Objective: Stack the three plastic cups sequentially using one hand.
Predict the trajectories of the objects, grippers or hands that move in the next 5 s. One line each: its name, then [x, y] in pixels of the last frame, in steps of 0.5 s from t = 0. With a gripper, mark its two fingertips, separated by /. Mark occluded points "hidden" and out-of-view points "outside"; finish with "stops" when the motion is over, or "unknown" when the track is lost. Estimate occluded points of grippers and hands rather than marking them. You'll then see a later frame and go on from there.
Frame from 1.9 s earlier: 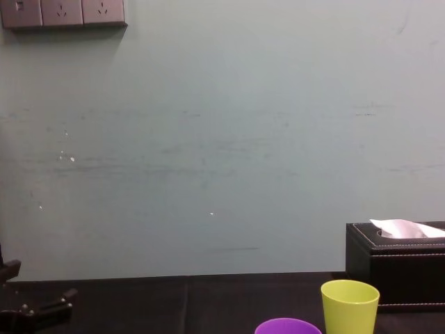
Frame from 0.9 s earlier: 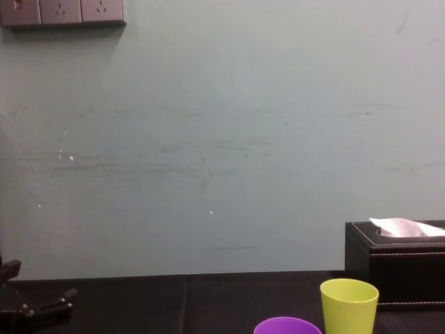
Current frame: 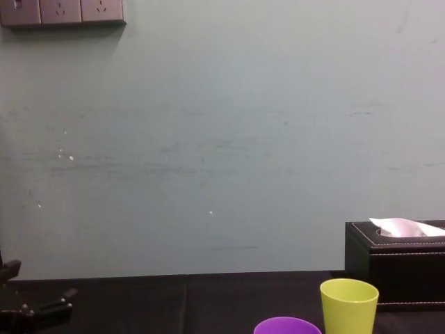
blue plastic cup: hidden hidden hidden hidden hidden hidden hidden [421, 310] [408, 269] [384, 240] [370, 239]
right gripper: outside outside outside outside outside outside outside [414, 324]/[430, 296] [395, 273]/[412, 250] [368, 237]/[387, 217] [354, 237]/[374, 218]

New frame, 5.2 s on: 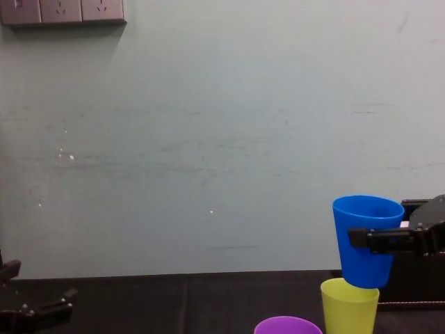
blue plastic cup: [367, 239] [364, 242] [362, 245] [359, 248] [355, 253] [352, 260] [352, 267] [352, 268] [351, 300] [350, 308] [350, 308]
right gripper: [351, 237]/[372, 219] [348, 240]/[369, 221] [346, 243]/[367, 224] [343, 246]/[363, 228] [340, 251]/[361, 232] [337, 257]/[358, 238] [337, 264]/[357, 244] [337, 266]/[359, 246] [334, 267]/[364, 241] [341, 265]/[373, 237] [355, 270]/[385, 239]

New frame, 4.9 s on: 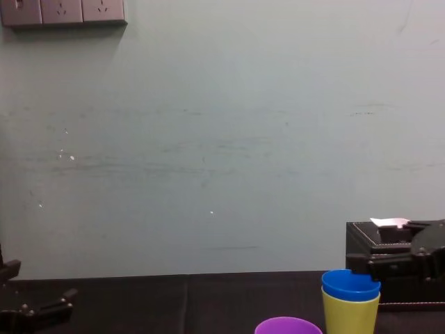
right gripper: [349, 262]/[380, 234] [378, 301]/[402, 260] [364, 333]/[383, 319] outside outside [310, 333]/[338, 333] [296, 333]/[325, 333] [287, 333]/[318, 333] [278, 333]/[309, 333] [271, 333]/[300, 333] [272, 333]/[296, 333]

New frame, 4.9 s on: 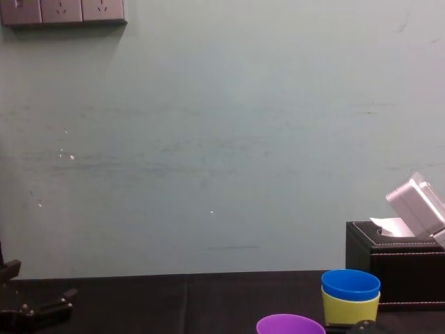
purple plastic cup: [291, 328] [291, 328] [291, 328] [302, 314] [312, 279] [332, 234] [351, 226] [354, 233] [355, 239] [355, 244] [355, 248]
right gripper: [272, 333]/[296, 333] [273, 333]/[296, 333] [273, 333]/[296, 333] [284, 326]/[307, 312] [297, 285]/[317, 260] [317, 237]/[337, 215] [336, 229]/[355, 209] [339, 235]/[358, 215] [341, 241]/[359, 221] [341, 245]/[359, 226] [341, 250]/[359, 230]

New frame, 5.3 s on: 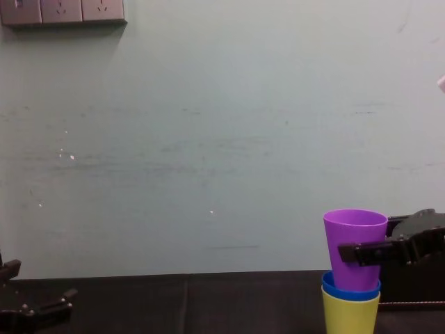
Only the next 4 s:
purple plastic cup: [355, 251] [354, 261] [353, 270] [353, 280] [352, 289] [351, 299] stops
right gripper: [341, 253]/[359, 233] [340, 258]/[361, 236] [338, 263]/[363, 239] [348, 272]/[373, 245] [361, 283]/[384, 251] [374, 294]/[395, 258] [398, 298]/[413, 263] [425, 300]/[433, 267] [441, 301]/[444, 270]

